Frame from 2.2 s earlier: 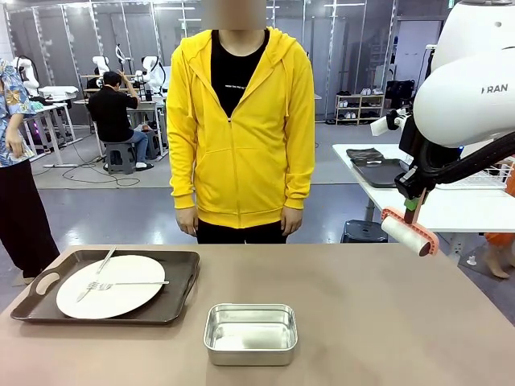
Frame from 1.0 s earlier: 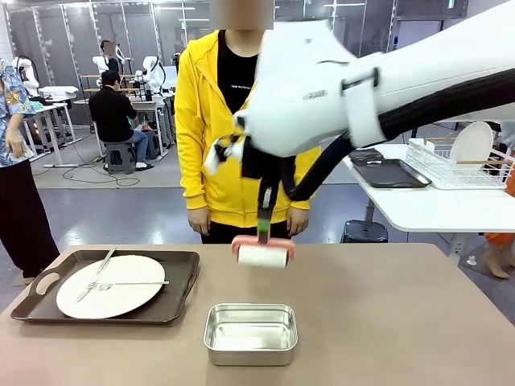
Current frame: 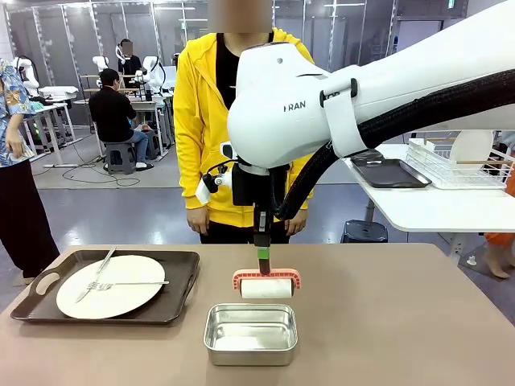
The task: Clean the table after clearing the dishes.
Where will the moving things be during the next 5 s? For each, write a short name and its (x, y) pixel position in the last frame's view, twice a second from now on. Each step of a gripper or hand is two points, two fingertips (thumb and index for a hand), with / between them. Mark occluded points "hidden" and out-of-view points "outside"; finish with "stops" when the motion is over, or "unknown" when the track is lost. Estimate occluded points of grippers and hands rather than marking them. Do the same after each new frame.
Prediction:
pink lint roller: (266, 271) (252, 286) (247, 301) (247, 313) (250, 307) stops
robot's right gripper: (263, 251)/(262, 257) (251, 263)/(250, 269) (245, 284)/(244, 289) (246, 294)/(245, 299) (250, 289)/(248, 294) (250, 288)/(249, 293) (250, 287)/(249, 295) (251, 274)/(248, 291) (252, 263)/(247, 287) stops

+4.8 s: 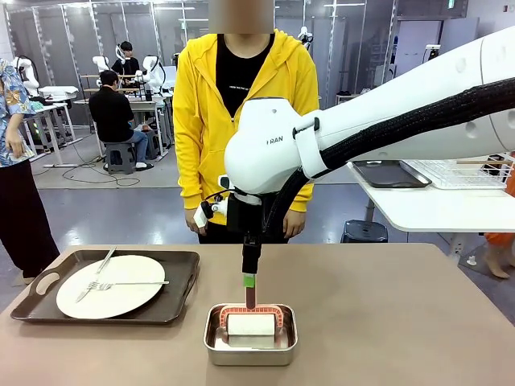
hand on the left: (207, 228)/(204, 236) (207, 228)/(204, 236) (212, 228)/(209, 235) (222, 228)/(219, 235) (224, 227)/(221, 235) (220, 225)/(217, 233) (215, 224)/(213, 231) (209, 222)/(207, 230) (203, 220)/(201, 229) (145, 225)/(139, 234) (83, 236)/(74, 245)
hand on the right: (284, 230)/(286, 238) (284, 230)/(286, 238) (288, 231)/(290, 239) (299, 231)/(300, 239) (301, 231)/(301, 238) (296, 230)/(297, 238) (294, 231)/(296, 238) (299, 233)/(300, 241) (303, 236)/(305, 243) (263, 233)/(266, 240) (215, 235)/(219, 244)
robot's right gripper: (252, 262)/(247, 286) (252, 262)/(247, 286) (252, 262)/(247, 285) (255, 238)/(244, 245) (297, 217)/(295, 197) (395, 241)/(404, 213) (474, 256)/(489, 224) (505, 269)/outside outside stops

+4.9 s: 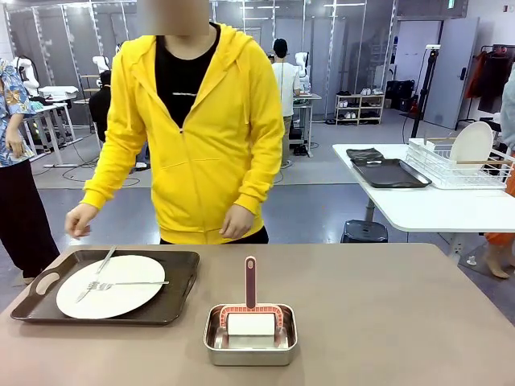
dark brown tray: (110, 287) (117, 284) (166, 263) (262, 222) (342, 188) (359, 183) (375, 177) (389, 173) stops
white plate: (111, 286) (117, 284) (165, 263) (263, 221) (343, 186) (359, 180) (375, 174) (387, 169) stops
silver knife: (96, 275) (101, 273) (148, 256) (246, 220) (328, 190) (347, 184) (366, 178) (382, 173) stops
silver fork: (127, 284) (133, 282) (178, 261) (269, 219) (346, 184) (360, 178) (374, 171) (386, 167) stops
hand on the left: (89, 230)/(79, 239) (79, 250)/(68, 259) (128, 242)/(116, 250) (225, 217)/(216, 224) (309, 196)/(302, 203) (336, 188)/(330, 196) (363, 181)/(358, 188) (382, 176)/(377, 184) (368, 184)/(362, 192) (353, 192)/(348, 200) (366, 179)/(361, 188)
hand on the right: (223, 230)/(225, 237) (202, 247)/(209, 258) (228, 235)/(234, 243) (280, 198)/(287, 202) (321, 168)/(330, 170) outside outside outside outside (341, 154)/(349, 155) (351, 150)/(360, 149)
robot's left gripper: outside outside outside outside outside outside outside outside outside (61, 231)/(67, 230) (158, 260)/(155, 246)

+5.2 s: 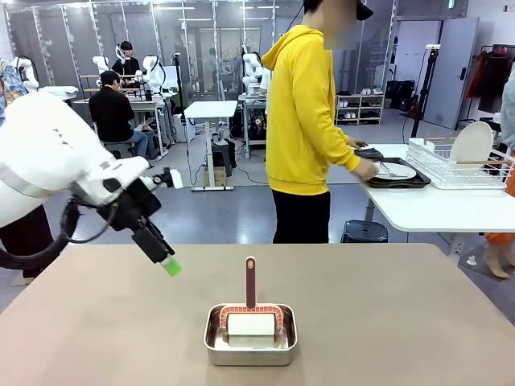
silver knife: (384, 175) (385, 174) (383, 155) (380, 139) (378, 131) (376, 133) (392, 132) (407, 130) (418, 131) (419, 136) (421, 141)
dark gray cloth: (365, 154) (363, 153) (365, 136) (372, 127) (378, 130) (381, 133) (371, 132) (360, 131) (353, 130) (349, 129) (345, 129)
hand on the left: (378, 169)/(373, 178) (383, 167)/(376, 175) (385, 155)/(379, 164) (378, 142)/(374, 151) (365, 137)/(362, 144) (374, 133)/(371, 144) (392, 127)/(389, 137) (410, 120)/(407, 130) (421, 117)/(418, 126) stops
hand on the right: (358, 148)/(367, 146) outside outside outside (369, 127)/(380, 122) (365, 125)/(376, 122) (356, 129)/(367, 127) (348, 133)/(358, 132) (343, 135)/(352, 134) stops
robot's left gripper: (175, 272)/(172, 255) (183, 273)/(179, 256) (185, 275)/(181, 257) (211, 259)/(214, 236) (232, 243)/(237, 224) (243, 246)/(245, 230) (247, 256)/(249, 240) (248, 268)/(250, 252) (254, 284)/(254, 266) (254, 291)/(254, 275) (254, 289)/(254, 281)

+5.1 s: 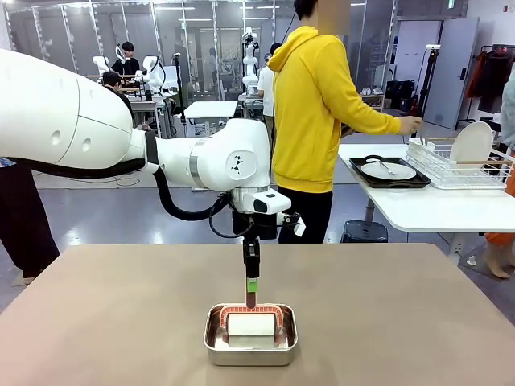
pink lint roller: (251, 306) (251, 306) (251, 290) (245, 270) (221, 246) (190, 241) (179, 246) (179, 250) (181, 254) (174, 263) (167, 272)
silver fork: (387, 168) (387, 168) (387, 160) (383, 147) (378, 136) (377, 128) (379, 126) (384, 130) (394, 138) (403, 140) (413, 142)
dark gray cloth: (344, 129) hidden hidden (362, 131) (371, 136) (372, 134) (375, 126) (381, 132) (371, 138) (362, 135) (353, 132)
hand on the left: (421, 121)/(418, 129) (391, 157)/(386, 161) (386, 154)/(382, 159) (383, 140)/(379, 149) (373, 133)/(369, 144) (369, 132)/(365, 142) (377, 129)/(373, 140) (379, 129)/(375, 139) (398, 133)/(393, 142) (406, 135)/(400, 143) (414, 136)/(407, 145)
hand on the right: (342, 133)/(350, 131) outside outside (351, 121)/(356, 117) outside (362, 127)/(372, 126) (361, 122)/(371, 120) outside outside outside outside
robot's left gripper: (253, 289)/(253, 283) (253, 289)/(253, 285) (253, 282)/(253, 277) (250, 249)/(247, 245) (225, 224)/(218, 221) (173, 221)/(166, 222) (171, 226)/(164, 227) (171, 230)/(164, 230) (176, 236)/(168, 237) (175, 248)/(167, 249) (165, 256)/(157, 257)

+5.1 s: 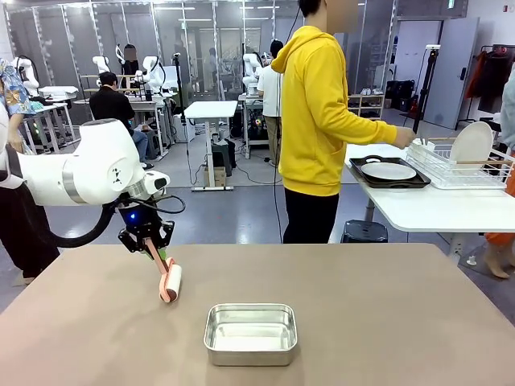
pink lint roller: (166, 274) (159, 274) (152, 274) (122, 276) (91, 279) (61, 281) (60, 280) (53, 270) (51, 265) (51, 265) (57, 261)
white plate: (389, 170) (389, 170) (389, 170) (388, 168) (387, 166) (386, 164) (375, 150) (382, 144) (381, 142) stops
silver fork: (414, 142) (422, 136) (429, 129) (426, 133) (424, 138) (422, 142) stops
dark gray cloth: (351, 132) (353, 129) (355, 127) (356, 129) (356, 131) (357, 133) (370, 136) (370, 138) (374, 136) (373, 138) (377, 135)
hand on the left: (415, 137)/(408, 145) (428, 122)/(422, 131) (440, 107)/(436, 117) (422, 125)/(420, 134) (405, 143)/(403, 152) (387, 162)/(387, 170) (375, 145)/(373, 155) (379, 138)/(375, 148) (376, 136)/(372, 145) stops
hand on the right: outside outside (360, 127)/(371, 129) outside outside outside outside outside (369, 129)/(381, 130) outside (373, 128)/(386, 125)
robot's left gripper: (163, 256)/(155, 257) (157, 257)/(149, 258) (147, 258)/(139, 259) (123, 259)/(115, 260) (89, 260)/(80, 259) (68, 263)/(58, 262) (65, 263)/(55, 262) (53, 249)/(42, 249) stops

